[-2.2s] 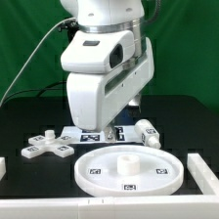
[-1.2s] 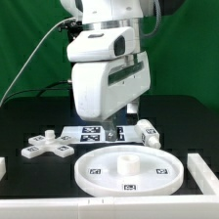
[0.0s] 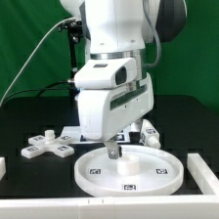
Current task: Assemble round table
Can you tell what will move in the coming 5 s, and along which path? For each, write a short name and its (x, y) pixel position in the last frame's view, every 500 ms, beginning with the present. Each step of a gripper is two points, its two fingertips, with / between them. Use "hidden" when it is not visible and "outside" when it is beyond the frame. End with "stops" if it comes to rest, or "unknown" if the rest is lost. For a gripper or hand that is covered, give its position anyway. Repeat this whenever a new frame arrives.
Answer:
white round tabletop: (129, 170) (131, 171) (131, 174) (130, 175) (129, 175) (129, 175) (129, 175) (131, 174) (133, 177) (136, 178) (140, 178)
gripper: (117, 156)/(133, 143) (115, 166)/(131, 153) (119, 168)/(136, 156) (126, 163)/(129, 161) (128, 157)/(128, 157) (123, 161)/(133, 153) (120, 169)/(138, 155) (119, 178)/(137, 165) (122, 176)/(134, 167) (128, 180)/(140, 170) (128, 181)/(144, 169)

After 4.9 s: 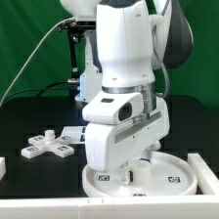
gripper: (130, 180)/(142, 170) (126, 182)/(146, 168) (134, 159)/(160, 149) (135, 154)/(162, 145) (143, 130)/(173, 122) (143, 125)/(172, 119) (144, 117)/(172, 111) (145, 124)/(173, 120) (141, 126)/(169, 122) (142, 140)/(169, 136) (149, 140)/(163, 138)

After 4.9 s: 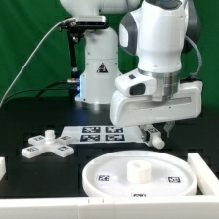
white cylindrical table leg: (149, 133) (152, 133) (152, 134) (151, 136) (149, 137) (146, 138) (148, 137) (148, 137) (151, 137) stops
gripper: (148, 140)/(164, 137) (154, 139)/(166, 136) (157, 139)/(167, 136) (161, 140)/(165, 133) (165, 137)/(161, 130) (159, 138)/(151, 132) (162, 133)/(151, 129) (160, 134)/(147, 131) (162, 135)/(147, 132) (165, 131)/(138, 124) (160, 126)/(141, 114)

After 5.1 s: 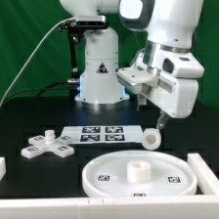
gripper: (158, 126)/(144, 114) (152, 127)/(150, 116) (148, 123)/(166, 118) (147, 122)/(173, 119) (140, 123)/(171, 124) (137, 127)/(168, 127) (138, 133)/(169, 131) (137, 134)/(168, 133) (138, 136)/(168, 139) (138, 138)/(167, 143) (143, 139)/(161, 142)

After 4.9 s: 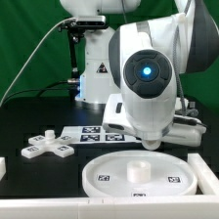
white cylindrical table leg: (152, 138) (153, 131) (154, 118) (156, 118) (150, 123) (151, 123) (140, 132) (137, 138) (140, 138) (139, 140) (139, 143)
gripper: (143, 139)/(161, 142) (140, 126)/(159, 128) (144, 118)/(165, 118) (144, 117)/(167, 115) (139, 120)/(162, 118) (140, 118)/(164, 115) (128, 124)/(152, 123) (126, 133)/(150, 132) (128, 133)/(152, 132) (127, 134)/(151, 133) (127, 139)/(151, 138)

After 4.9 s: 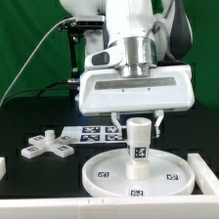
white cylindrical table leg: (139, 143) (142, 144) (144, 144) (144, 144) (142, 144) (141, 145) (140, 145) (141, 145) (142, 145) (141, 145) (139, 145)
gripper: (127, 137)/(151, 136) (128, 141)/(152, 140) (122, 139)/(160, 136) (124, 139)/(162, 135) (121, 141)/(158, 136) (126, 141)/(150, 138) (129, 140)/(151, 142) (135, 140)/(148, 144) (126, 135)/(160, 135) (123, 139)/(160, 134) (125, 142)/(156, 135)

